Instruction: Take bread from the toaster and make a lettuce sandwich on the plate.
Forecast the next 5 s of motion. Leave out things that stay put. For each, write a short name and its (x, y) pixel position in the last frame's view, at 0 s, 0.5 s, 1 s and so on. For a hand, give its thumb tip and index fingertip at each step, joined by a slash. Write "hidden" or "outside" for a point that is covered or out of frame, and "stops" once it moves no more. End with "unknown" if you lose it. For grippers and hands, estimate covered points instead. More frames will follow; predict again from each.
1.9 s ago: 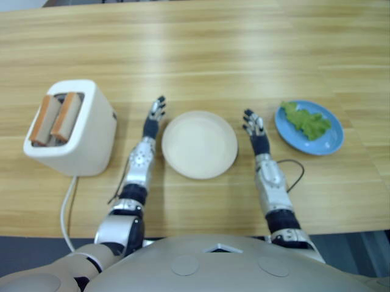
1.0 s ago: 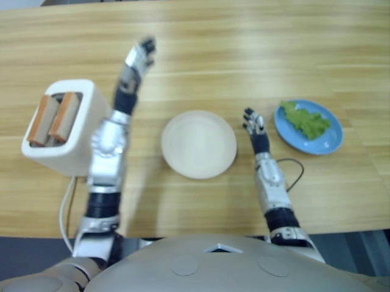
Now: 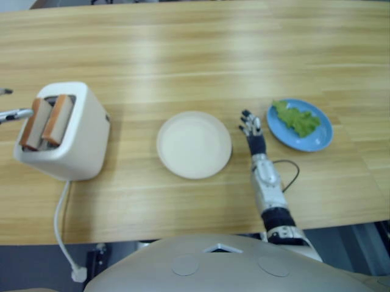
slice of bread: (44, 127) (44, 127) (44, 127) (44, 127) (41, 121) (35, 108) (27, 52) (123, 62) (192, 124) (192, 136) (193, 147)
left robot hand: (32, 113)/(12, 91) (32, 122)/(10, 103) (35, 131)/(13, 112) (41, 134)/(22, 117) (39, 127)/(25, 112) (30, 108)/(20, 94) outside (113, 38)/(98, 26) (190, 108)/(188, 98) (189, 116)/(184, 96) (187, 125)/(180, 94)
right robot hand: (256, 120)/(246, 111) (260, 121)/(248, 112) (263, 121)/(250, 113) (264, 121)/(252, 114) (266, 122)/(254, 115) (265, 122)/(253, 115) (264, 122)/(252, 115) (264, 122)/(252, 115) (266, 122)/(254, 115) stops

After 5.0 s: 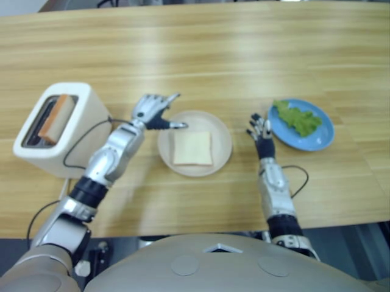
green lettuce leaf: (299, 120) (299, 120) (299, 120) (302, 119) (306, 116) (310, 114) (317, 87) (270, 77) (198, 109) (187, 132) (192, 137)
blue plate: (300, 125) (300, 125) (300, 125) (303, 124) (307, 121) (311, 119) stops
left robot hand: (187, 125)/(180, 94) (186, 130)/(176, 100) (184, 134)/(172, 105) (184, 136)/(170, 108) (184, 138)/(171, 109) (185, 139)/(172, 110) (184, 140)/(171, 111) (183, 139)/(171, 111) (164, 124)/(152, 101) (152, 118)/(143, 97) (151, 118)/(142, 98)
right robot hand: (268, 122)/(255, 114) (285, 117)/(286, 102) (302, 112)/(317, 91) (310, 113)/(327, 92) (314, 118)/(322, 103) (317, 123)/(318, 114) (329, 102)/(332, 89) (290, 92)/(291, 78) (214, 117)/(212, 108) (204, 139)/(201, 130) (211, 144)/(206, 134)

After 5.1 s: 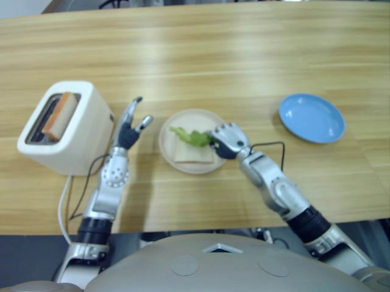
slice of bread: (62, 122) (62, 122) (62, 122) (62, 122) (62, 122) (62, 122) (62, 122) (60, 119) (50, 93) (50, 57) (142, 108)
green lettuce leaf: (193, 137) (190, 145) stops
left robot hand: (152, 118)/(142, 98) (152, 119)/(142, 99) (152, 116)/(143, 93) (98, 115)/(81, 92) (29, 115)/(3, 93) (47, 124)/(27, 105) (65, 130)/(44, 112) (62, 128)/(44, 108) (42, 85)/(34, 69) (42, 29)/(32, 20) (139, 88)/(133, 76)
right robot hand: (212, 144)/(208, 134) (201, 161)/(201, 131) (234, 132)/(247, 92) (246, 131)/(263, 95) (250, 140)/(268, 111) (249, 136)/(268, 108) (248, 139)/(266, 111) (248, 141)/(266, 114) (246, 143)/(264, 117) (244, 146)/(261, 121) (246, 144)/(263, 120)

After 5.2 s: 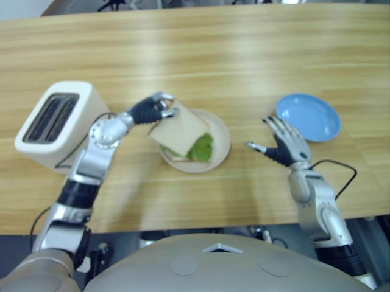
slice of bread: (179, 128) (178, 120) (182, 134) (182, 144) (190, 142) (194, 141) (192, 142) (193, 143) (193, 143) (192, 144) (191, 146)
left robot hand: (177, 111)/(174, 98) (183, 104)/(184, 91) (191, 117)/(196, 106) (195, 128)/(199, 118) (203, 126)/(208, 116) (204, 124)/(210, 114) (202, 129)/(206, 118) (204, 132)/(206, 120) (204, 132)/(207, 120) (209, 125)/(213, 109) (212, 96)/(216, 69)
right robot hand: (246, 144)/(263, 120) (246, 142)/(264, 119) (246, 143)/(262, 120) (247, 145)/(262, 121) (244, 147)/(258, 123) (241, 148)/(255, 124) (226, 163)/(234, 133) (193, 198)/(186, 152) (184, 193)/(176, 153) (181, 188)/(174, 152) (180, 190)/(173, 153)

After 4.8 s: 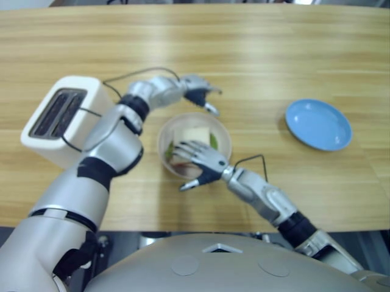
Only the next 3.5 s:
slice of bread: (192, 151) (191, 152) (190, 153) (190, 153) (190, 153) (190, 148) (188, 123) (190, 109)
slice of bread: (191, 145) (191, 147) (191, 147) (191, 147) (191, 147) (190, 142) (188, 119) (190, 105)
green lettuce leaf: (192, 148) (192, 149) (191, 150) (191, 150) (191, 150) (190, 145) (190, 121) (191, 106)
beige plate: (194, 146) (194, 147) (191, 147) (191, 147) (191, 147) (191, 142) (189, 118) (191, 103)
left robot hand: (218, 114)/(221, 92) (204, 70)/(208, 35) (152, 54)/(159, 22) (146, 142)/(153, 125) (142, 184)/(149, 181) (144, 204)/(150, 201) (171, 148)/(174, 143) (172, 130)/(174, 124)
right robot hand: (180, 189)/(173, 153) (180, 191)/(173, 153) (195, 173)/(186, 109) (223, 179)/(221, 154) (233, 194)/(227, 187) (212, 205)/(206, 200) (202, 157)/(199, 151) (210, 139)/(207, 132)

